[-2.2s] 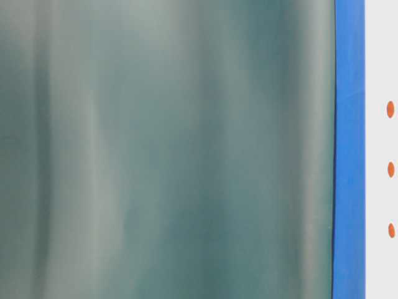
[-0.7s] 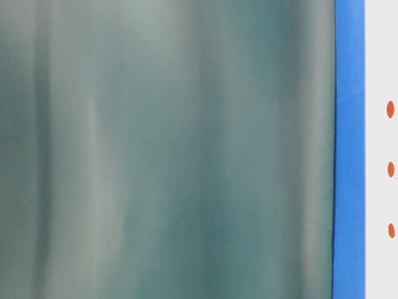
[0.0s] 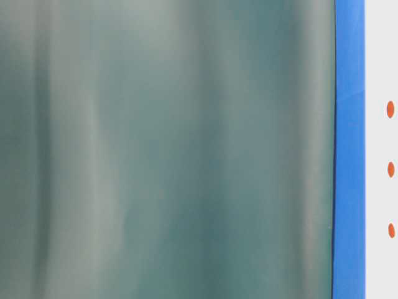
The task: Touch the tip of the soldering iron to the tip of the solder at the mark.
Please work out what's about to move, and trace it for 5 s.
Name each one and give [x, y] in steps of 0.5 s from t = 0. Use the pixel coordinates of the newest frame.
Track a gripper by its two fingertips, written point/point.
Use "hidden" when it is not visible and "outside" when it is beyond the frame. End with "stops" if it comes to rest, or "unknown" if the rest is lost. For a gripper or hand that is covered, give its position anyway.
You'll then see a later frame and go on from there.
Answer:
red-handled soldering iron: hidden hidden hidden hidden hidden [280, 41] [299, 54] [315, 61] [322, 67] [336, 91] [366, 123]
yellow solder wire: hidden hidden hidden hidden hidden [309, 280] [346, 280] [377, 278] [391, 274] stops
right gripper: outside outside outside outside outside [293, 16]/[296, 8] [311, 32]/[314, 23] [325, 42]/[330, 33] [332, 50]/[337, 41] [347, 77]/[351, 69] [377, 111]/[381, 102]

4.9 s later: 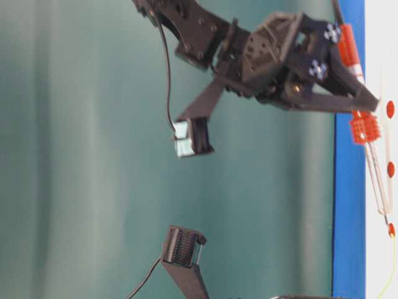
red-handled soldering iron: [364, 122] [374, 126] [374, 125] [373, 124] [373, 123] [372, 124] [372, 125] [372, 125] [368, 125] [348, 104] [324, 77]
yellow solder wire: [391, 274] [390, 273] [389, 272] [390, 272] [390, 272] [390, 272] [390, 272] [336, 277] [310, 289] [310, 287] [315, 281]
right gripper: [375, 110]/[379, 100] [387, 118]/[390, 108] [387, 113]/[391, 103] [387, 112]/[391, 102] [387, 112]/[390, 102] [386, 112]/[389, 102] [385, 113]/[388, 103] [385, 113]/[388, 103] [381, 114]/[384, 104] [360, 91]/[364, 81] [336, 61]/[340, 52]

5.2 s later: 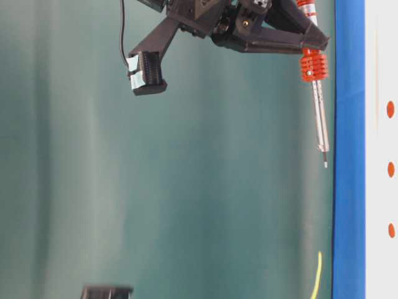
red-handled soldering iron: [313, 65] [319, 61] [325, 56] [346, 62] [364, 65] [370, 66] stops
yellow solder wire: [318, 278] [343, 257] [368, 236] [369, 237] [368, 236] [367, 235] [367, 236] [367, 237] [367, 238] [354, 247] [341, 256]
left gripper: outside outside [379, 239]/[375, 231] [380, 241]/[376, 232] [380, 240]/[375, 231] [379, 239]/[375, 230] [379, 240]/[375, 231] [379, 241]/[375, 232] [379, 242]/[375, 233] [359, 261]/[354, 253] [339, 280]/[334, 272]
right gripper: [325, 48]/[329, 39] [331, 42]/[335, 33] [336, 36]/[341, 27] [358, 43]/[361, 34] [376, 48]/[379, 38] [382, 49]/[385, 39] stops

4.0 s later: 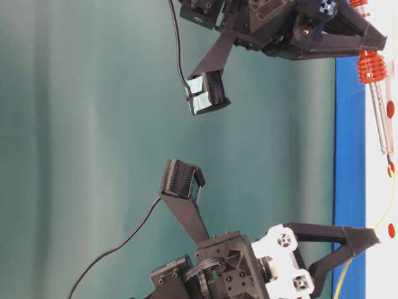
red-handled soldering iron: [371, 66] [371, 66] [371, 67] [371, 67] [330, 37] [309, 11] [316, 6] [328, 7] [345, 10] [362, 14] [372, 16]
yellow solder wire: [368, 237] [354, 246] [341, 256] [328, 265] [330, 268] [319, 261] [324, 234] [337, 214] [338, 217] [339, 220] [339, 222]
left gripper: [379, 242]/[375, 233] [359, 261]/[355, 252] [339, 279]/[335, 272] [319, 298]/[315, 291] outside [312, 271]/[308, 264] [345, 218]/[342, 211] [379, 168]/[375, 161] [381, 170]/[377, 162] [384, 172]/[379, 164] [385, 173]/[381, 166]

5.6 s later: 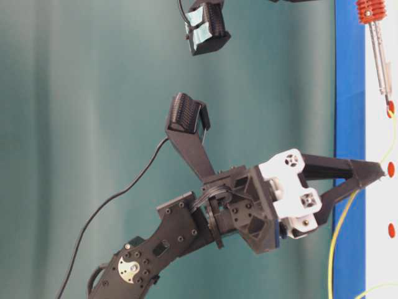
red-handled soldering iron: [372, 17] [372, 17] [372, 17] [372, 17] [371, 17] [339, 11] [297, 3] [315, 2] hidden hidden hidden
yellow solder wire: [339, 223] [339, 223] [339, 223] [331, 224] [313, 233] [312, 235] [318, 245] [352, 266] hidden hidden hidden
left gripper: [386, 174]/[381, 167] [386, 175]/[381, 167] [386, 175]/[381, 167] [376, 175]/[372, 167] [322, 240]/[317, 232] [319, 245]/[314, 237] [321, 261]/[316, 254] outside outside outside outside

